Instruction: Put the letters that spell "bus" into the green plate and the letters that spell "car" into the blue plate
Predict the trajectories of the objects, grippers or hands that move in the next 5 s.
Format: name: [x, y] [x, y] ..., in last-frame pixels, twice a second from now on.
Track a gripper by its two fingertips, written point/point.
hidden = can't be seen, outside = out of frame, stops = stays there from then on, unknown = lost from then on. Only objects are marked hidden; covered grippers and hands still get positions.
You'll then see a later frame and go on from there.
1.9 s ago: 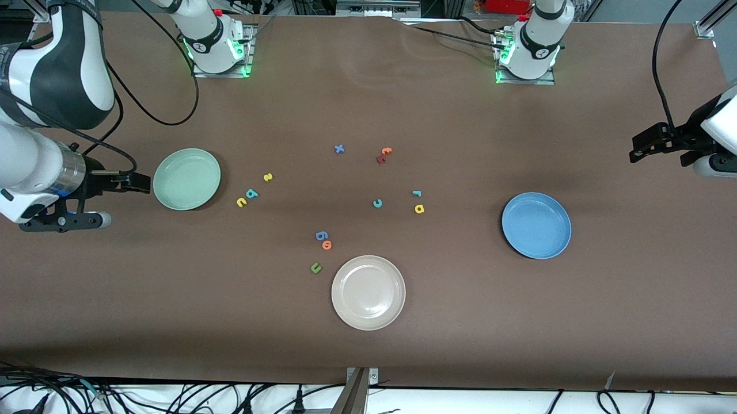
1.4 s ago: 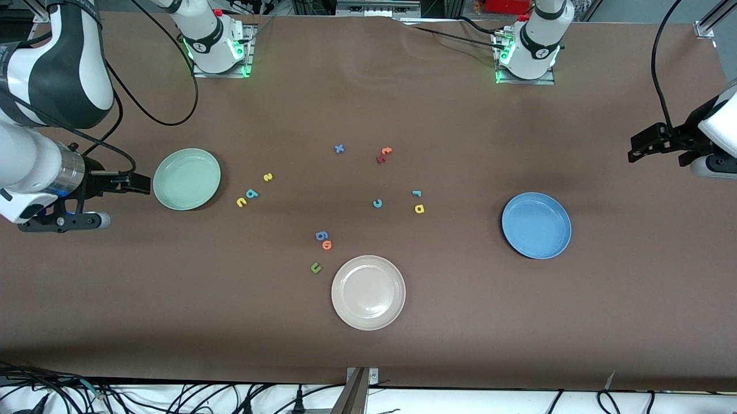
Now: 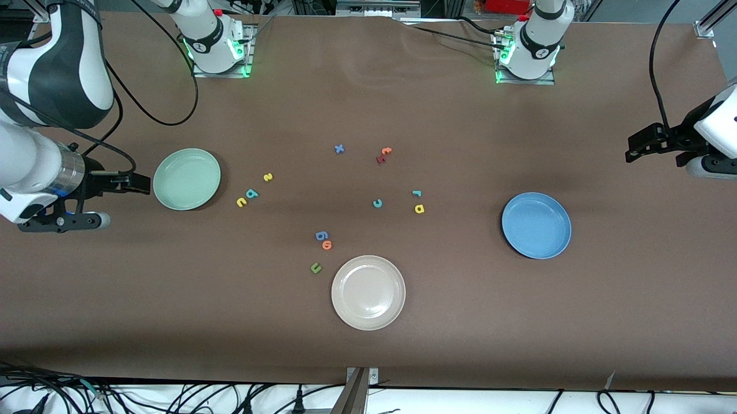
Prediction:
robot's left gripper: [628, 158]/[675, 162] [628, 158]/[675, 162] [628, 158]/[675, 162] [627, 158]/[675, 162] [627, 158]/[675, 162] [627, 158]/[674, 162] [626, 159]/[673, 162] [623, 162]/[669, 165] [622, 162]/[668, 166] [613, 170]/[657, 174] [546, 186]/[585, 194]
robot's right gripper: [104, 192]/[147, 190] [104, 192]/[147, 190] [104, 192]/[147, 190] [104, 192]/[147, 190] [104, 192]/[147, 190] [104, 192]/[147, 190] [104, 192]/[147, 190] [104, 192]/[147, 190] [110, 187]/[152, 191] [172, 169]/[204, 191] [211, 176]/[233, 201]

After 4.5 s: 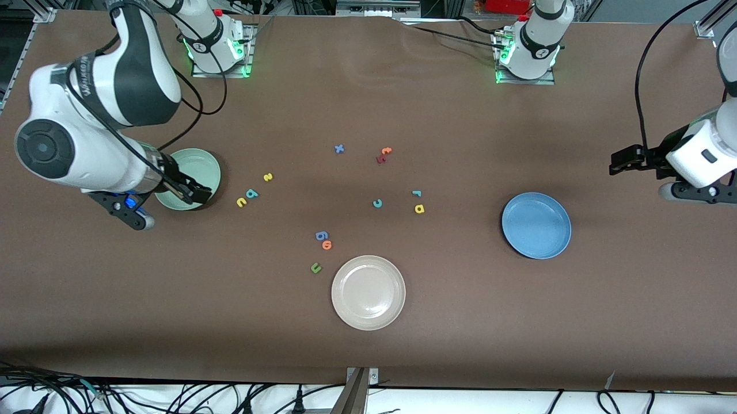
yellow letter s: [268, 177] [268, 177] [268, 177] [268, 177] [268, 177] [268, 177] hidden hidden [226, 163] hidden hidden
robot's left gripper: [612, 170]/[656, 174] [540, 189]/[578, 197] [464, 216]/[497, 221] [419, 219]/[450, 218] [409, 213]/[438, 210] [406, 211]/[433, 206] [406, 209]/[428, 205] [409, 212]/[429, 208] [413, 212]/[425, 209] [415, 212]/[423, 210] [443, 212]/[452, 210]
robot's right gripper: [175, 169]/[206, 191] [213, 176]/[235, 201] [242, 171]/[260, 195] [255, 169]/[269, 192] [262, 170]/[273, 193] [266, 171]/[275, 190] [269, 177]/[274, 187] [270, 176]/[273, 181] [243, 162]/[247, 168] [184, 165]/[190, 170] [167, 173]/[173, 176]

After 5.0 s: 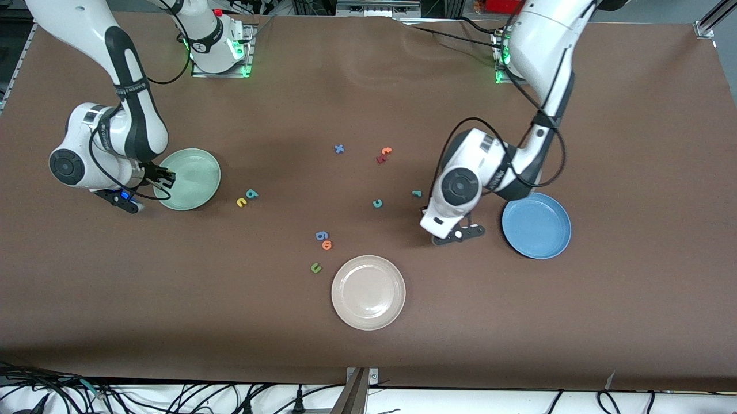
teal letter b: [251, 193] [251, 193] [251, 193] [251, 193] [251, 193] [251, 193] hidden hidden [255, 187] [218, 174] [191, 169]
robot's left gripper: [439, 212]/[448, 210] [496, 214]/[505, 216] [527, 215]/[536, 220] [517, 211]/[540, 223] [482, 211]/[512, 218] [433, 211]/[464, 206] [402, 197]/[429, 188] [403, 192]/[427, 184] [409, 194]/[428, 187] stops
robot's right gripper: [167, 172]/[173, 176] [166, 173]/[173, 177] [159, 166]/[183, 181] [195, 165]/[218, 186] [225, 176]/[245, 198] [238, 183]/[256, 204] [244, 186]/[261, 206] [250, 192]/[257, 200] [251, 185]/[258, 192] [210, 170]/[218, 177] [184, 167]/[192, 173]

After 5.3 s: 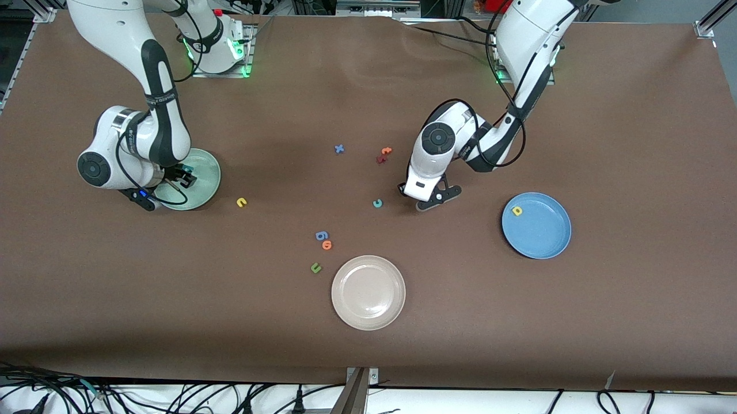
robot's left gripper: [411, 193]/[424, 188] [413, 192]/[420, 189] [415, 192]/[418, 191] [420, 191]/[423, 189] [468, 201]/[471, 200] [523, 216]/[527, 217] [532, 221]/[545, 223] [489, 220]/[521, 221] [416, 222]/[445, 212] [380, 213]/[405, 199] [370, 207]/[394, 194]
robot's right gripper: [183, 168]/[191, 174] [179, 166]/[196, 178] [189, 176]/[214, 192] [220, 185]/[241, 202] [227, 189]/[246, 207] [231, 191]/[248, 207] [237, 197]/[244, 203] [239, 193]/[245, 199] [212, 178]/[218, 184] [197, 169]/[204, 174] [192, 169]/[204, 178]

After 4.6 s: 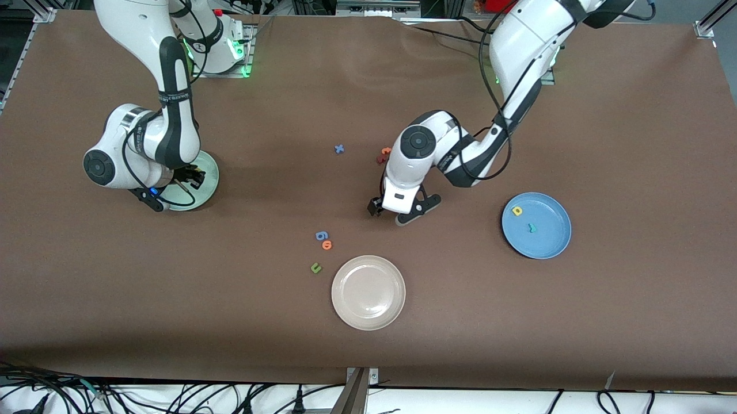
robot's left gripper: [378, 212]/[403, 198] [367, 206]/[392, 193] [368, 202]/[389, 192] [374, 203]/[386, 197] [377, 204]/[385, 199] [380, 205]/[388, 201] [429, 218]/[437, 213] [490, 223]/[500, 220] [523, 214]/[533, 213] [532, 210]/[548, 210] [543, 206]/[576, 208]
robot's right gripper: [196, 169]/[203, 174] [190, 169]/[205, 180] [168, 163]/[194, 181] [141, 154]/[174, 169] [116, 149]/[154, 162] [100, 151]/[137, 163] [80, 155]/[117, 163] [76, 163]/[116, 166] [75, 162]/[116, 165] [65, 164]/[108, 167] [60, 167]/[103, 170]

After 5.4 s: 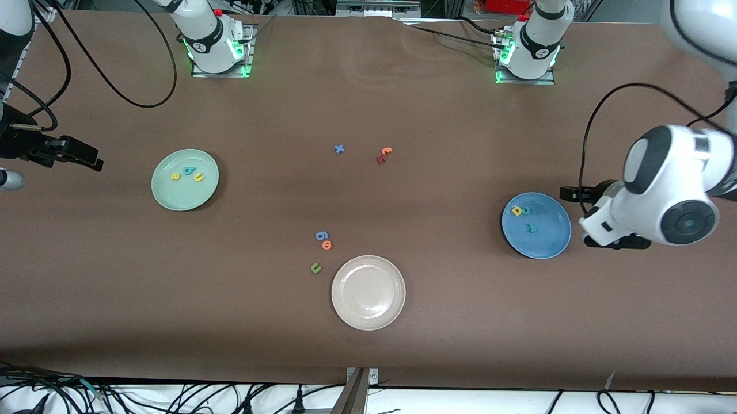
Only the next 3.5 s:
robot's left gripper: [568, 189]/[607, 190] [608, 168]/[653, 164] [631, 144]/[681, 139] [635, 144]/[684, 138] [637, 144]/[686, 138] [633, 143]/[682, 138] [627, 143]/[675, 139] [625, 143]/[673, 139]

